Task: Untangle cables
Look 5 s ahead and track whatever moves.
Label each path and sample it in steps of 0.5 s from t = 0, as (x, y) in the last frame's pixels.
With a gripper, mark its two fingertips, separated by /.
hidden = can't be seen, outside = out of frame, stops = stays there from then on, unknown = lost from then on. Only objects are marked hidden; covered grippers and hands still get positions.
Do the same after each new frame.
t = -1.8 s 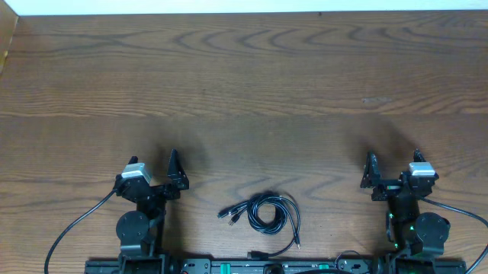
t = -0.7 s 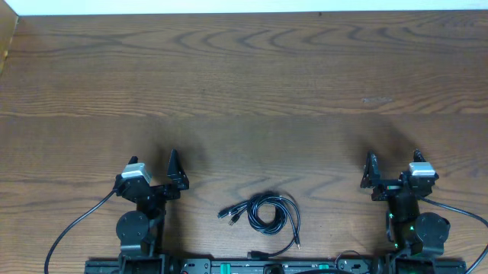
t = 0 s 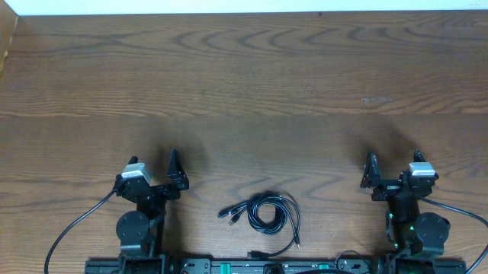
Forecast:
robot's left gripper: (138, 155)/(176, 150) (138, 155)/(176, 150) (137, 155)/(174, 150) (137, 155)/(174, 150) (139, 162)/(177, 158) (155, 142)/(195, 151) (176, 148)/(211, 166) (191, 154)/(222, 173) (208, 167)/(235, 189) (210, 173)/(236, 196) (213, 177)/(237, 200)

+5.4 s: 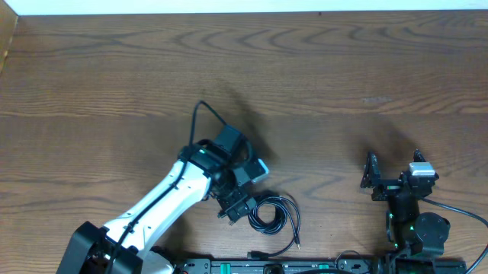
coiled black cable bundle: (266, 216) (266, 216) (266, 216) (267, 207) (267, 198) (268, 190) (271, 177) (274, 164) (278, 158) (284, 165) (287, 170)
robot's left gripper: (235, 182)/(252, 212) (250, 182)/(263, 214) (255, 184)/(267, 216) (253, 181)/(266, 212) (248, 159)/(265, 188) (246, 150)/(265, 174) (255, 161)/(257, 164) (260, 140)/(262, 143) (259, 138)/(262, 141) (270, 148)/(273, 151) (277, 152)/(279, 155)
robot's right gripper: (370, 153)/(413, 152) (370, 153)/(413, 152) (370, 153)/(413, 152) (370, 153)/(413, 152) (370, 153)/(413, 152) (370, 153)/(413, 152) (370, 153)/(413, 152) (370, 153)/(413, 152) (370, 153)/(413, 152) (370, 152)/(413, 151) (361, 156)/(401, 149)

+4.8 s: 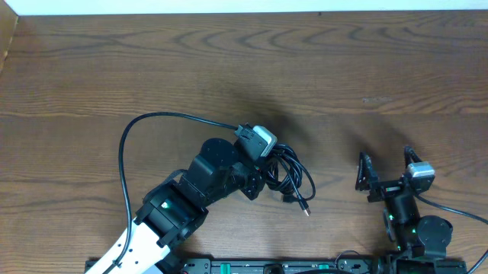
coiled black cable bundle: (287, 171) (288, 167) (288, 151) (291, 149) (303, 150) (316, 153) (320, 154) (321, 153) (326, 151) (330, 149) (328, 132)
robot's left gripper: (275, 154)/(278, 156) (278, 150)/(281, 153) (276, 133)/(279, 135) (280, 128)/(283, 130) (300, 127)/(302, 130) (318, 125)/(320, 129) (319, 126)/(322, 130) (321, 128)/(324, 132) (322, 128)/(324, 132) (315, 116)/(327, 134) (272, 113)/(293, 126)
robot's right gripper: (362, 153)/(402, 149) (361, 149)/(402, 141) (355, 145)/(391, 135) (353, 151)/(387, 141) (345, 147)/(372, 136) (337, 157)/(360, 138) (328, 159)/(346, 142) (326, 148)/(344, 137) (338, 139)/(338, 139) (338, 138)/(339, 137) (341, 121)/(343, 120)

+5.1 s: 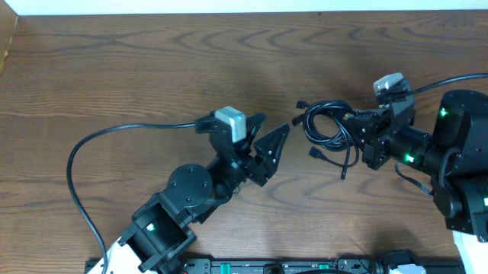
coiled black cable bundle: (328, 129) (322, 128) (317, 125) (317, 123) (316, 123) (316, 120) (314, 124) (288, 127) (294, 135) (304, 143) (314, 148)
robot's left gripper: (269, 117)/(289, 128) (286, 131)/(301, 136) (303, 136)/(304, 136) (303, 135)/(308, 136) (305, 134)/(306, 135) (304, 130)/(305, 132) (301, 129)/(303, 131) (277, 127)/(279, 128) (281, 128)/(282, 130) (302, 136)/(304, 138) (311, 145)/(312, 147)
robot's right gripper: (341, 119)/(343, 118) (333, 116)/(334, 114) (333, 115)/(334, 113) (331, 117)/(332, 115) (331, 117)/(332, 116) (330, 119)/(333, 115) (321, 136)/(341, 111) (356, 120)/(359, 118) (342, 143)/(356, 129) (327, 164)/(346, 131) (327, 162)/(339, 136)

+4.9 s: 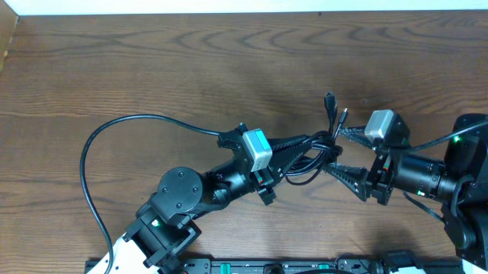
coiled black cable bundle: (314, 148) (315, 148) (323, 177) (332, 206) (334, 232) (334, 232) (334, 232) (334, 232) (334, 232) (328, 229) (314, 219)
robot's left gripper: (311, 144)/(312, 146) (312, 144)/(313, 146) (286, 110)/(288, 111) (294, 135)/(301, 143) (284, 158)/(296, 172) (269, 172)/(285, 188) (248, 158)/(269, 170) (225, 148)/(249, 154) (208, 143)/(232, 144) stops
robot's right gripper: (325, 165)/(340, 135) (333, 150)/(333, 150) (334, 151)/(334, 151) (336, 148)/(336, 148) (335, 152)/(335, 152) (329, 188)/(358, 162) (327, 192)/(358, 176) (305, 215)/(335, 194) (294, 227)/(325, 208) (292, 226)/(314, 215) (290, 209)/(293, 208)

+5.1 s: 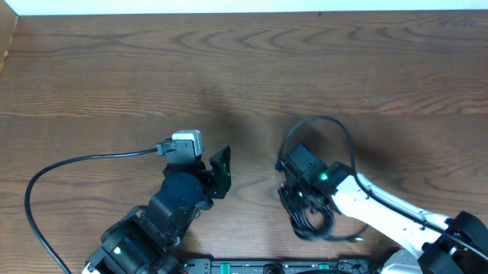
coiled black cable bundle: (311, 218) (285, 164) (286, 162) (286, 162) (283, 155) (279, 142) (281, 130) (277, 132) (275, 135) stops
robot's left gripper: (207, 147)/(231, 149) (210, 152)/(234, 154) (209, 158)/(233, 160) (209, 158)/(233, 160) (209, 159)/(233, 160) (218, 165)/(240, 165) (241, 158)/(264, 157) (254, 151)/(276, 151) (258, 151)/(273, 152) (265, 150)/(267, 150) (265, 149)/(268, 149)
robot's right gripper: (282, 195)/(284, 195) (261, 146)/(282, 138) (274, 165)/(308, 158) (283, 161)/(314, 160) (296, 161)/(297, 161) (294, 146)/(294, 146) (300, 127)/(301, 126) (293, 131)/(294, 131) (293, 133)/(294, 132) (291, 137)/(292, 137) (277, 145)/(310, 131)

